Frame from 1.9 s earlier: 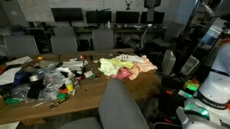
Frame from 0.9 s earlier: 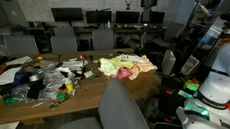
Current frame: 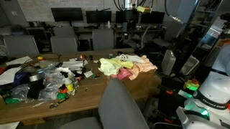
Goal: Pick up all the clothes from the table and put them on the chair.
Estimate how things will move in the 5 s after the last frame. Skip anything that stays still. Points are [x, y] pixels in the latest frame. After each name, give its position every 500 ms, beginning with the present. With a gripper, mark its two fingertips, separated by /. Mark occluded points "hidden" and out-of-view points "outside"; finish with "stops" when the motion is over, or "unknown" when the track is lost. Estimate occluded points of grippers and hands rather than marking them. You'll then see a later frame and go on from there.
gripper: [132, 36]/[127, 39] [131, 45]/[125, 48] [131, 52]/[125, 55] [128, 57]/[120, 58] [129, 58]/[121, 60] [126, 61]/[118, 63] [126, 66]/[118, 68] [128, 68]/[119, 70] [129, 68]/[120, 71] [129, 70]/[121, 72] [130, 70]/[121, 72]

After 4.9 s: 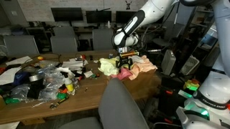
pink cloth with orange stripes: [122, 73] [122, 73] [123, 74] [125, 71] [127, 65] [130, 59] [134, 56] [140, 56] [146, 56] [150, 58] [150, 66]
gripper: [130, 70]/[121, 72] [131, 71]/[122, 73] [129, 72]/[125, 73] [128, 72]/[127, 72] [131, 62]/[130, 62] [134, 53]/[133, 53] [138, 47]/[138, 47] [145, 44]/[145, 44] [155, 41]/[154, 41] [159, 44]/[159, 44] [160, 51]/[161, 51]

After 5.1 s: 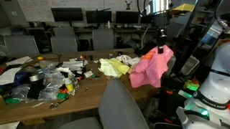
pink cloth with orange stripes: [150, 68] [150, 73] [149, 78] [146, 81] [140, 83] [136, 85] [131, 89] [127, 92] [125, 94] [124, 97] [118, 105]
gripper: [160, 52]/[160, 53] [158, 58]/[159, 59] [156, 63]/[156, 63] [151, 66]/[152, 67] [141, 68]/[141, 68] [135, 72]/[136, 72] [130, 77]/[130, 77] [125, 80]/[125, 80] [122, 82]/[122, 82] [121, 81]/[121, 82] [120, 76]/[119, 80]

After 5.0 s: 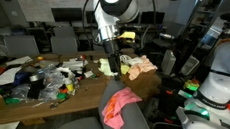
gripper: [120, 76]/[119, 80] [119, 59]/[113, 61] [121, 44]/[113, 46] [125, 46]/[115, 48] [127, 52]/[118, 55] [128, 59]/[119, 61] [131, 63]/[121, 66] [132, 66]/[123, 68] [132, 68]/[122, 69] stops

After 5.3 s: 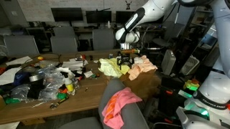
yellow cloth: [119, 66] [119, 66] [119, 66] [119, 66] [119, 66] [119, 65] [119, 65] [119, 61] [124, 56] [133, 53] [147, 54]
gripper: [131, 69]/[121, 70] [130, 69]/[121, 70] [130, 67]/[121, 68] [130, 68]/[121, 68] [129, 68]/[121, 69] [127, 70]/[123, 70] [125, 68]/[124, 68] [125, 59]/[124, 59] [130, 47]/[130, 47] [142, 41]/[142, 41] [156, 38]/[156, 38]

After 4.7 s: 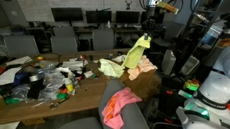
yellow cloth: [137, 52] [152, 55] [151, 57] [148, 62] [146, 69] [146, 72] [142, 74] [138, 78] [135, 82] [130, 84] [129, 84]
gripper: [147, 40]/[147, 40] [159, 38]/[158, 38] [162, 39]/[162, 40] [157, 48]/[157, 48] [153, 56]/[153, 56] [151, 60]/[151, 60] [146, 63]/[146, 64] [142, 68]/[142, 69] [136, 74]/[136, 74] [130, 77]/[131, 77] [131, 77]/[131, 77]

